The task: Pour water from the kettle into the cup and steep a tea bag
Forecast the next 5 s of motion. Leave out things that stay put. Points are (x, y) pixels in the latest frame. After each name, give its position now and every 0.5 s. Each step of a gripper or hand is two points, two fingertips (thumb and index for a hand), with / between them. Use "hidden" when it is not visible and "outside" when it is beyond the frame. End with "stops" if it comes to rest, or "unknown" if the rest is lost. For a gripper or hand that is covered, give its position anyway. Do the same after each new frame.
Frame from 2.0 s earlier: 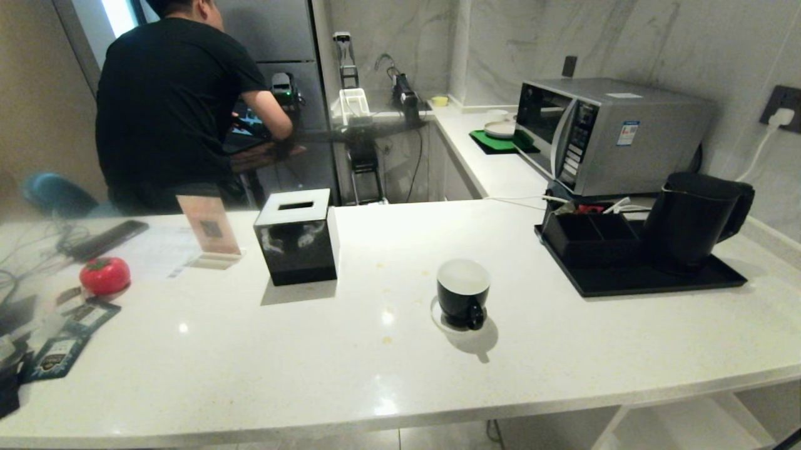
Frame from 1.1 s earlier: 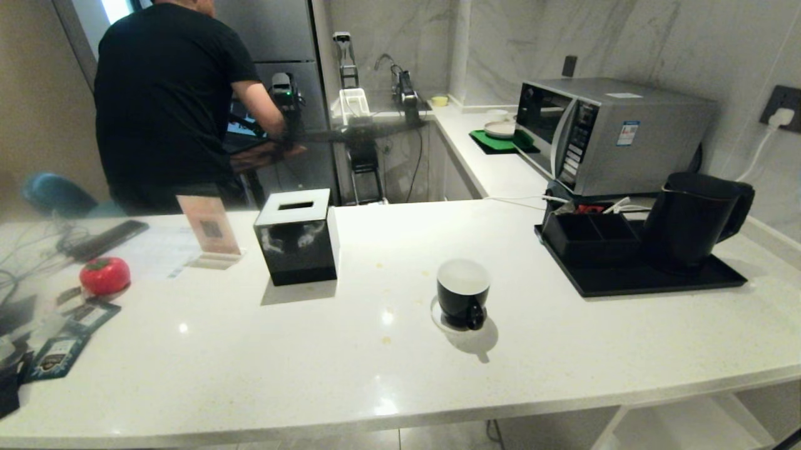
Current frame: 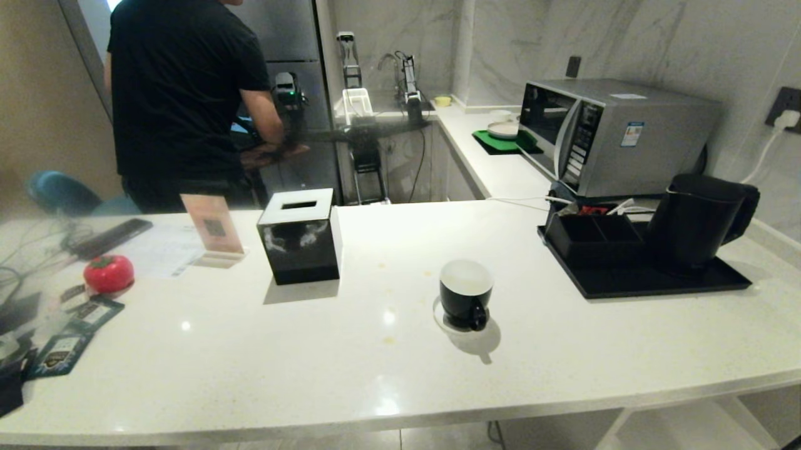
black electric kettle: (697, 222) (658, 222) (615, 223) (594, 222) stops
hand on the right: (275, 140)/(282, 145) (261, 138)/(268, 143) (244, 137)/(250, 142) (236, 135)/(243, 140) (238, 134)/(245, 138) (239, 130)/(247, 134) (239, 124)/(247, 127) stops

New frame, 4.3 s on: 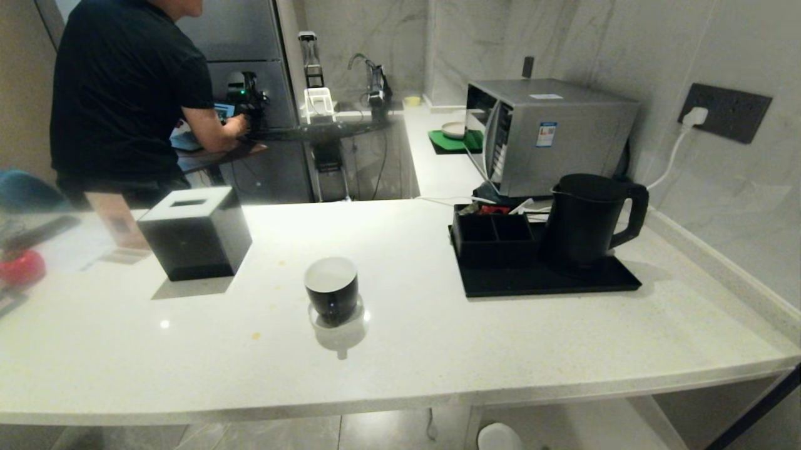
robot's right gripper: outside outside (799, 322)/outside (748, 289)/(750, 289) (701, 265)/(703, 265) (668, 235)/(669, 235) (645, 221)/(679, 223) (643, 220)/(693, 225) (639, 208)/(694, 215) (630, 206)/(685, 213) (624, 201)/(677, 207)

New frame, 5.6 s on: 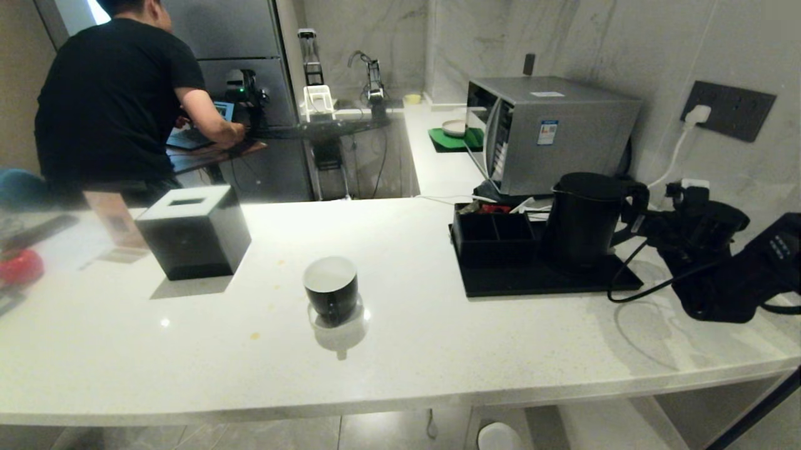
black electric kettle: (589, 221) (589, 221) (589, 221) (589, 220) (589, 216) (592, 215) (595, 216) (598, 216) (607, 220) (618, 222) (625, 228)
hand on the right: (235, 125)/(244, 129) (238, 122)/(247, 126) (238, 119)/(248, 123) (233, 112)/(242, 116) (229, 109)/(238, 113) (230, 114)/(238, 118) (231, 119)/(239, 124) (233, 125)/(239, 130) stops
robot's right gripper: (620, 200)/(672, 206) (619, 197)/(671, 204) (620, 193)/(672, 200) (625, 191)/(665, 197) (633, 191)/(647, 193) (633, 191)/(647, 193) (637, 185)/(651, 187) (643, 188)/(658, 190) (655, 190)/(670, 192) (671, 190)/(688, 193) (676, 192)/(693, 195)

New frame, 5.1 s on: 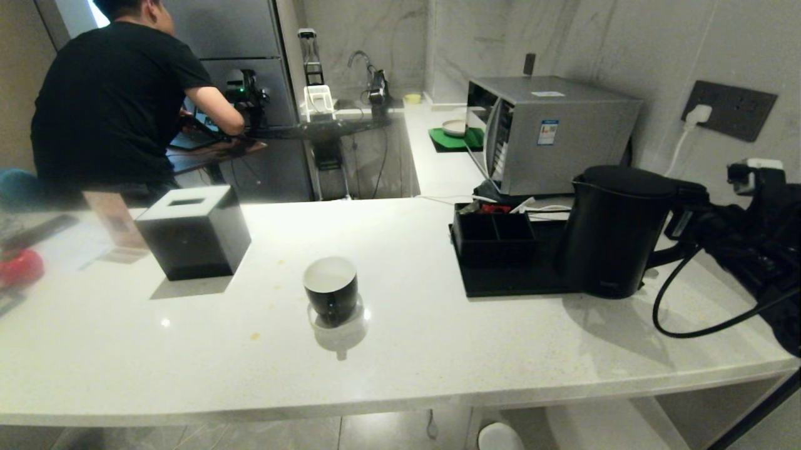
black electric kettle: (627, 230) (626, 231) (619, 231) (614, 233) (609, 232) (604, 230) (603, 229) (600, 230) stops
hand on the right: (237, 125)/(243, 130) (233, 124)/(239, 129) (232, 124)/(238, 129) (230, 121)/(237, 125) (222, 112)/(230, 116) (209, 97)/(217, 102) (208, 95)/(217, 101) (210, 99)/(218, 106) (212, 102)/(220, 111) (227, 112)/(234, 119) (248, 120)/(255, 125)
robot's right gripper: (674, 196)/(692, 198) (679, 194)/(697, 196) (672, 192)/(690, 194) (666, 194)/(684, 196) (659, 194)/(677, 196) (656, 190)/(674, 192) stops

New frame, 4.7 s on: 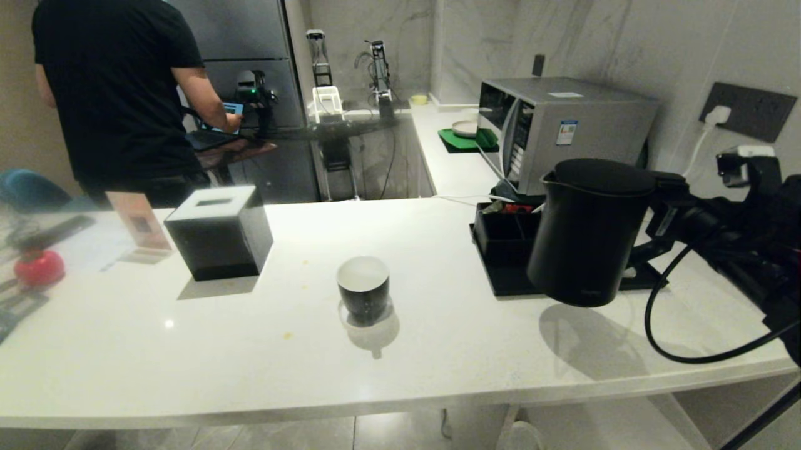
black electric kettle: (595, 231) (596, 232) (597, 234) (594, 233) (592, 236) (590, 240) (585, 242) (582, 240) (581, 242) (577, 245) (573, 250)
hand on the right: (233, 116)/(240, 121) (255, 122)/(262, 127) (278, 129)/(284, 134) (285, 129)/(292, 134) (287, 127)/(294, 132) (287, 125)/(295, 131) (281, 116)/(289, 123) (265, 95)/(270, 105) (259, 94)/(265, 105) (267, 107)/(273, 118) (276, 120)/(282, 128)
robot's right gripper: (654, 187)/(672, 188) (655, 187)/(673, 188) (654, 189)/(672, 190) (650, 188)/(668, 189) (649, 189)/(667, 190) (638, 190)/(656, 190) (633, 192)/(651, 191) (630, 184)/(648, 180) (625, 183)/(643, 179) (619, 186)/(637, 180) (609, 189)/(626, 182)

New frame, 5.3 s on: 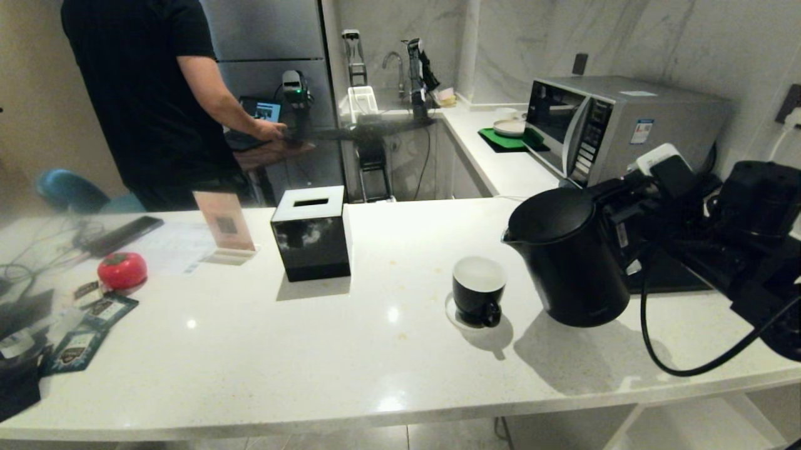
hand on the right: (280, 125)/(285, 132) (284, 126)/(290, 134) (287, 125)/(293, 131) (288, 122)/(294, 129) (287, 117)/(293, 125) (281, 111)/(287, 119) (275, 104)/(281, 112) (269, 95)/(275, 103) (262, 95)/(268, 102) (252, 101)/(258, 108) (243, 108)/(248, 114)
robot's right gripper: (605, 191)/(622, 183) (600, 195)/(616, 186) (599, 192)/(615, 182) (598, 189)/(614, 178) (595, 182)/(610, 171) (589, 179)/(604, 166) (585, 179)/(599, 166) stops

